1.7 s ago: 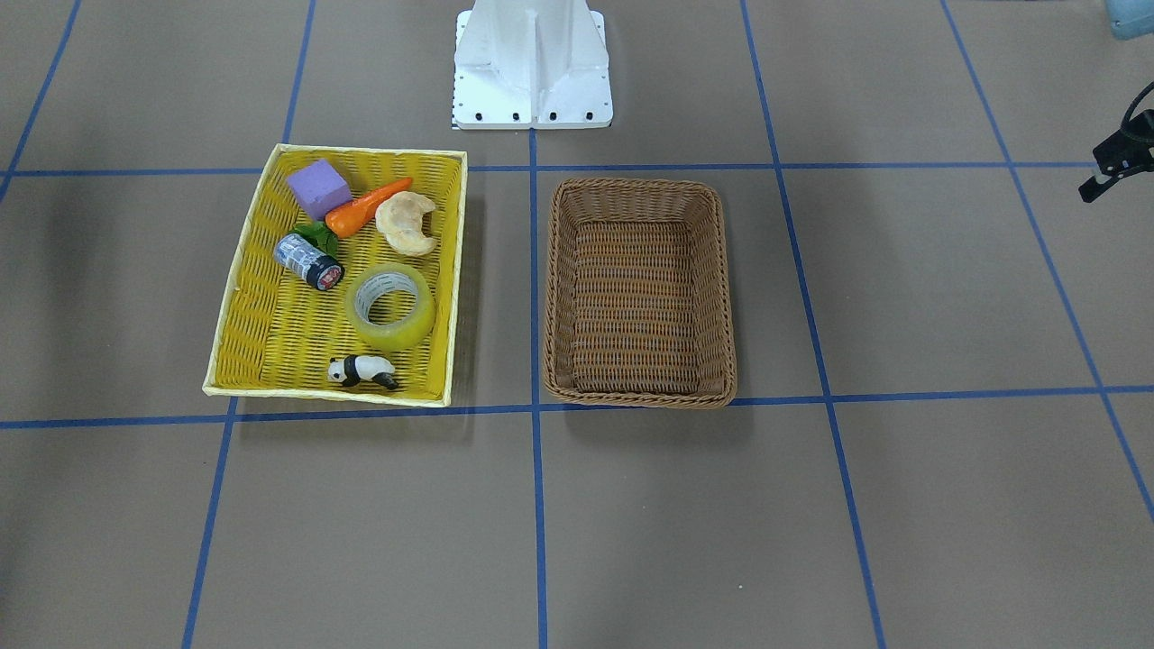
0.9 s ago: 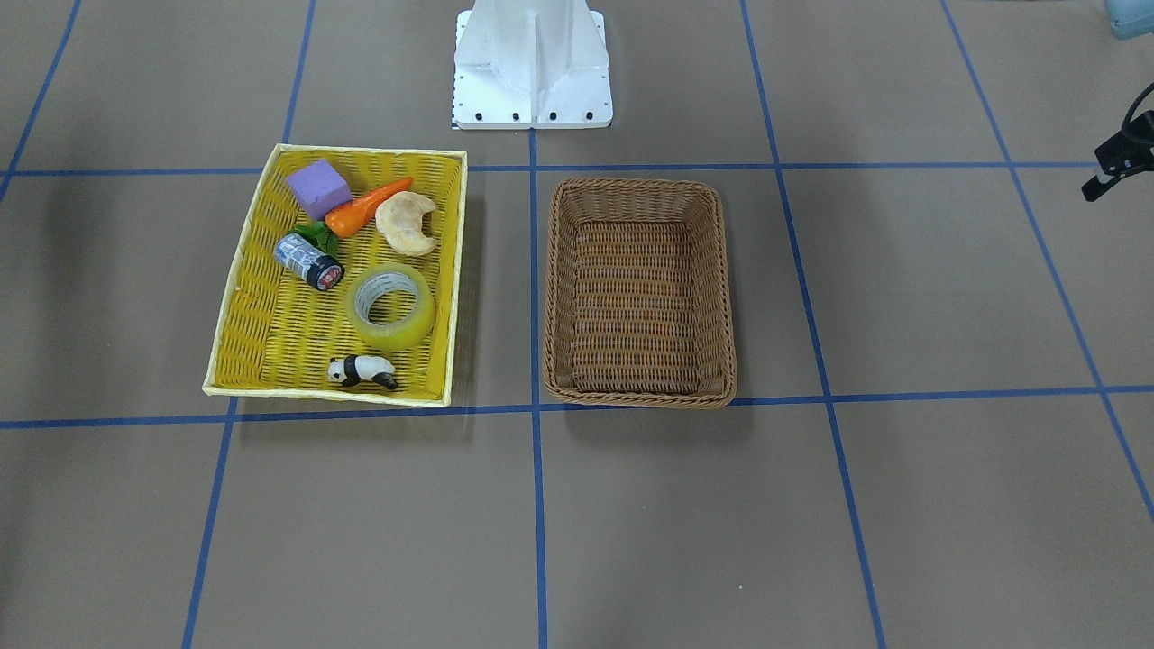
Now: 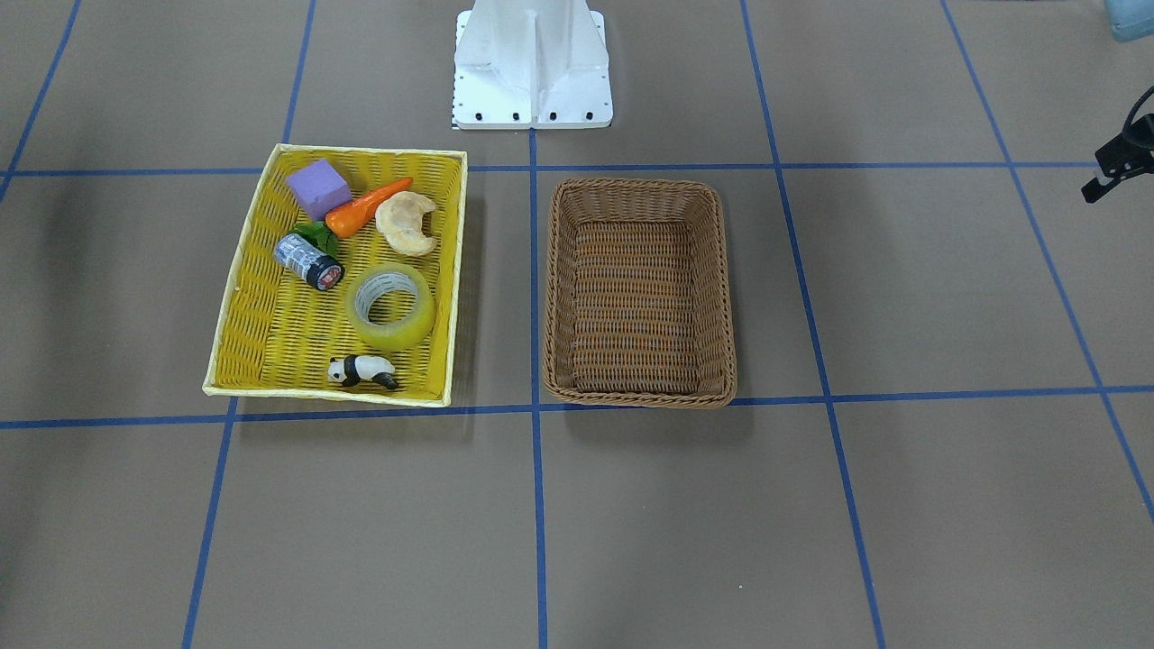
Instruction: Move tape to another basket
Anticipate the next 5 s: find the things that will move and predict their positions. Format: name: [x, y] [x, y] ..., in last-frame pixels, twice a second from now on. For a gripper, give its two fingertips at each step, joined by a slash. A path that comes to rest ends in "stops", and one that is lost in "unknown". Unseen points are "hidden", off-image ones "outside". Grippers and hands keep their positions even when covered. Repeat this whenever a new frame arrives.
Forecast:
yellow tape roll: [391, 306] [391, 306] [391, 306] [391, 306] [391, 306] [391, 306] [391, 306] [391, 305] [390, 293] [414, 254] [445, 207]
robot's left gripper: outside/[1087, 199] outside/[1087, 199] outside/[1088, 199] outside/[1087, 188] outside/[1084, 171] outside/[1084, 167] [1152, 176]/[1083, 165] [1152, 176]/[1083, 165] [1151, 175]/[1082, 165] [1091, 175]/[1036, 161] [933, 178]/[883, 153]
robot's right gripper: outside [67, 273]/outside [263, 273]/[197, 291] [359, 272]/[298, 298] [379, 299]/[320, 326] [383, 305]/[324, 330] [387, 303]/[331, 326] [379, 305]/[351, 317] [370, 300]/[356, 306] [387, 263]/[373, 269] [431, 210]/[419, 218]

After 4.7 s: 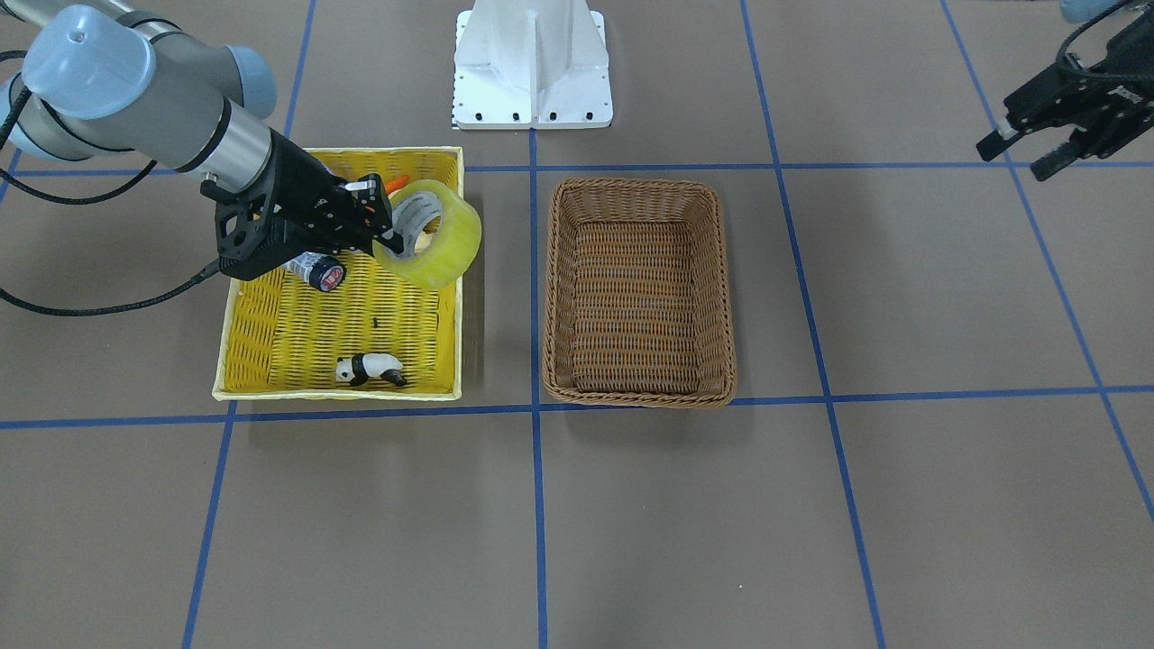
yellow tape roll: [429, 233] [458, 188] [486, 146] [513, 108] [530, 82] [540, 65] [543, 62] [547, 61] [564, 75] [585, 121] [611, 193]
robot's left gripper: [1031, 176]/[980, 157] [877, 189]/[825, 159] [765, 205]/[723, 172] [662, 167]/[651, 128] [603, 103]/[607, 58] [563, 63]/[569, 13] [545, 44]/[548, 8] [536, 34]/[538, 19] [540, 37]/[543, 24] [578, 107]/[578, 93] [588, 196]/[580, 187]
robot's right gripper: [405, 242]/[392, 248] [445, 190]/[434, 199] [464, 165]/[454, 175] [499, 123]/[492, 133] [523, 88]/[518, 96] [532, 75]/[528, 82] [535, 77]/[531, 83] [543, 64]/[533, 80] [522, 62]/[508, 95] [445, 100]/[435, 142] [315, 165]/[300, 211]

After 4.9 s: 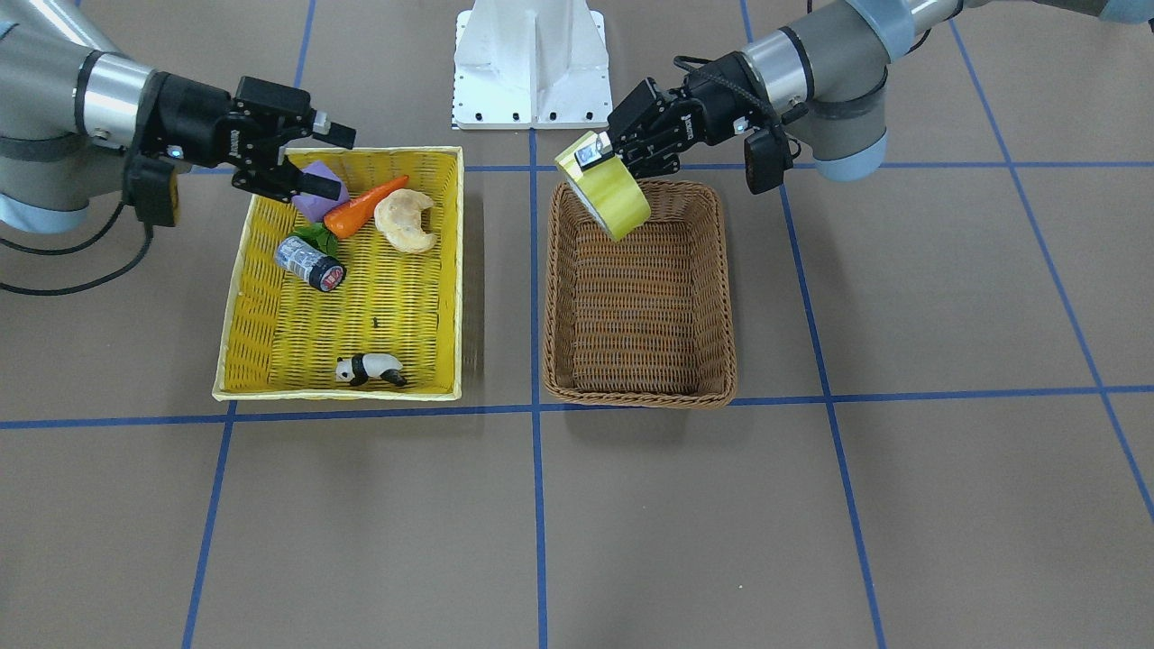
yellow tape roll: [604, 186] [628, 211] [651, 236] [658, 251] [658, 261] [656, 271] [652, 281] [648, 291] stops
robot's left gripper: [584, 176]/[579, 165] [603, 222]/[592, 217] [623, 242]/[609, 242] [634, 248]/[619, 249] [633, 253]/[619, 255] [630, 274]/[616, 278] [627, 292]/[613, 296] [627, 295]/[612, 300] [662, 283]/[605, 295] [839, 282]/[770, 276] [1091, 305]/[1010, 288]
robot's right gripper: [356, 142]/[344, 189] [212, 227]/[184, 271] [89, 293]/[32, 332] [0, 313]/outside outside outside outside outside outside outside outside

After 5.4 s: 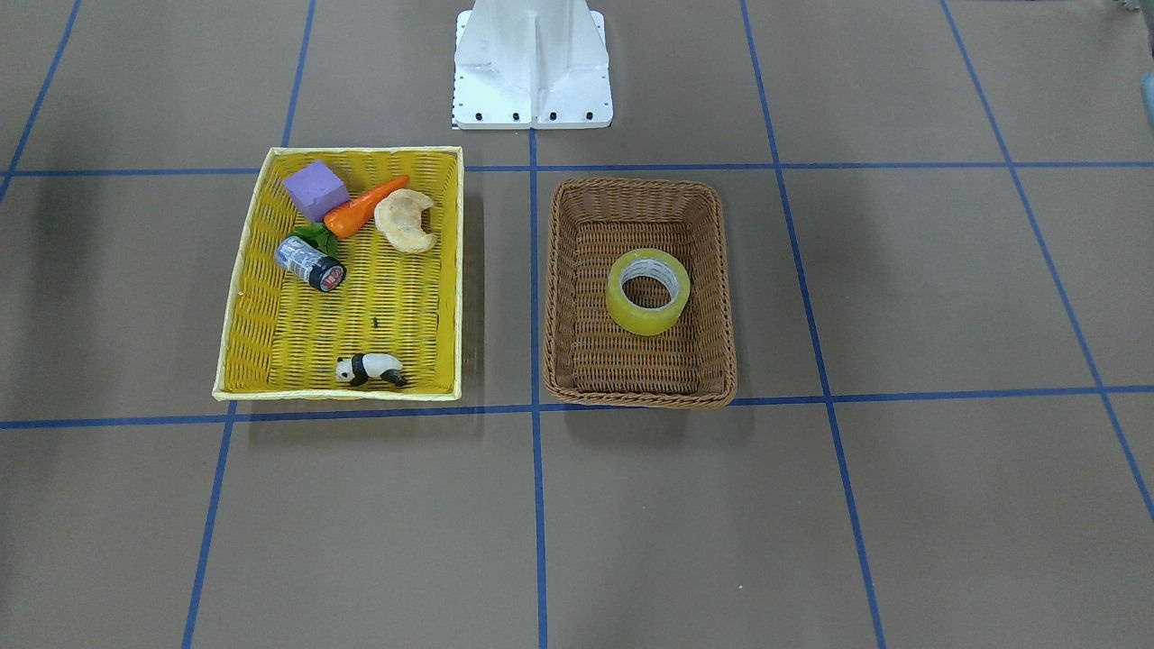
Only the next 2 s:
robot's left gripper: outside outside outside/[1147, 260] outside/[1143, 251] outside/[1140, 247]

